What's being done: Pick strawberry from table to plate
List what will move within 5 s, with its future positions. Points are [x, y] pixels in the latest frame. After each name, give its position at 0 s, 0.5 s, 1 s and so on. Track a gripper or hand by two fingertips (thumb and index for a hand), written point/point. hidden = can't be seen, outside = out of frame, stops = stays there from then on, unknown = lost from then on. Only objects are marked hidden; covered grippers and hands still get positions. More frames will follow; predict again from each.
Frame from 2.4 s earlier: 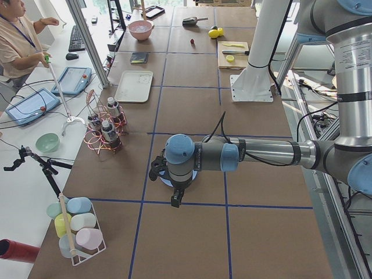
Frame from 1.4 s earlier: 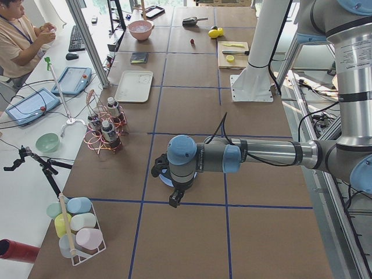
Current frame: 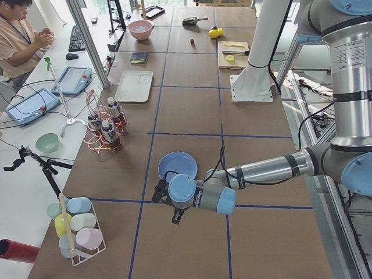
blue plate: [178, 169] [178, 169] [178, 169] [178, 169] [179, 166] [175, 135] [177, 111] [183, 95] [189, 80] [188, 82] [187, 83]
hand on the left: [48, 34]/[53, 37] [49, 34]/[53, 37] [50, 36]/[55, 38] [67, 52]/[72, 50] [72, 56]/[77, 53] [72, 56]/[77, 53] [73, 50]/[78, 47] [74, 39]/[78, 36] [76, 28]/[79, 26] [58, 23]/[60, 20] [40, 19]/[40, 14]
hand on the right: [49, 33]/[53, 33] [49, 33]/[54, 33] [49, 34]/[54, 34] [45, 47]/[49, 45] [44, 50]/[48, 48] [44, 50]/[48, 48] outside outside outside outside outside
robot's left gripper: [178, 214]/[185, 195] [174, 199]/[180, 181] [176, 194]/[181, 177] [177, 193]/[180, 181] [178, 186]/[178, 184] [170, 156]/[171, 155] [178, 114]/[178, 113] [190, 93]/[190, 92] [190, 91]/[190, 91] [188, 93]/[188, 93] [188, 97]/[188, 92]
robot's right gripper: [197, 8]/[195, 4] [197, 8]/[195, 4] [197, 8]/[195, 4] [197, 8]/[195, 4] [197, 8]/[195, 4] [197, 8]/[195, 4] [197, 8]/[195, 4] [197, 8]/[195, 4] [197, 8]/[194, 5] [196, 9]/[194, 6] [195, 14]/[194, 12]

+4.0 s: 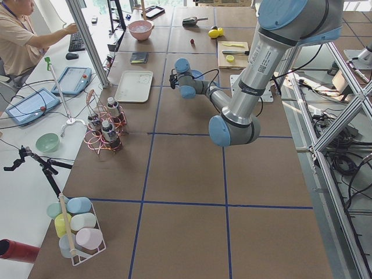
hand on the left: [76, 28]/[79, 26] [58, 23]/[60, 20] [40, 19]/[40, 14] [37, 30]/[38, 27] [44, 48]/[47, 49] [43, 51]/[46, 52] [41, 54]/[45, 56] [59, 55]/[63, 54] [69, 53]/[75, 50] [63, 43]/[67, 40] [45, 25]/[46, 22]
robot's left gripper: [190, 91]/[190, 91] [188, 93]/[188, 93] [188, 97]/[188, 92] [189, 96]/[188, 84] [188, 94]/[187, 82] [187, 95]/[187, 82] [187, 95]/[186, 82] [187, 95]/[186, 82] [187, 95]/[186, 82] [188, 98]/[187, 84] [181, 106]/[181, 92]
robot's right gripper: [197, 8]/[194, 5] [196, 9]/[194, 6] [195, 14]/[194, 12] [196, 29]/[194, 25] [194, 40]/[194, 35] [193, 45]/[193, 39] [193, 46]/[193, 41] [193, 46]/[193, 43] [190, 50]/[191, 48] [193, 70]/[194, 68] [195, 82]/[196, 80]

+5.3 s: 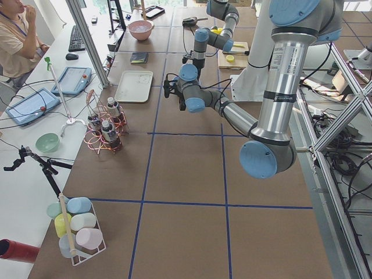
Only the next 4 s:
hand on the left: [26, 10]/[24, 6] [25, 10]/[23, 6] [24, 9]/[22, 5] [26, 16]/[25, 13] [32, 32]/[33, 31] [38, 48]/[41, 49] [41, 55]/[45, 57] stops
robot's left gripper: [181, 109]/[181, 95] [181, 109]/[181, 95] [181, 109]/[181, 95] [181, 109]/[180, 95] [178, 115]/[179, 101] [167, 136]/[173, 122] [163, 160]/[173, 145] [162, 187]/[173, 170] [164, 189]/[174, 171]
robot's right gripper: [195, 88]/[196, 86] [185, 85]/[187, 83] [185, 86]/[186, 84] [185, 87]/[187, 83] [180, 73]/[185, 68] [177, 44]/[181, 40] [183, 22]/[184, 18] [189, 8]/[188, 4] [193, 8]/[193, 4]

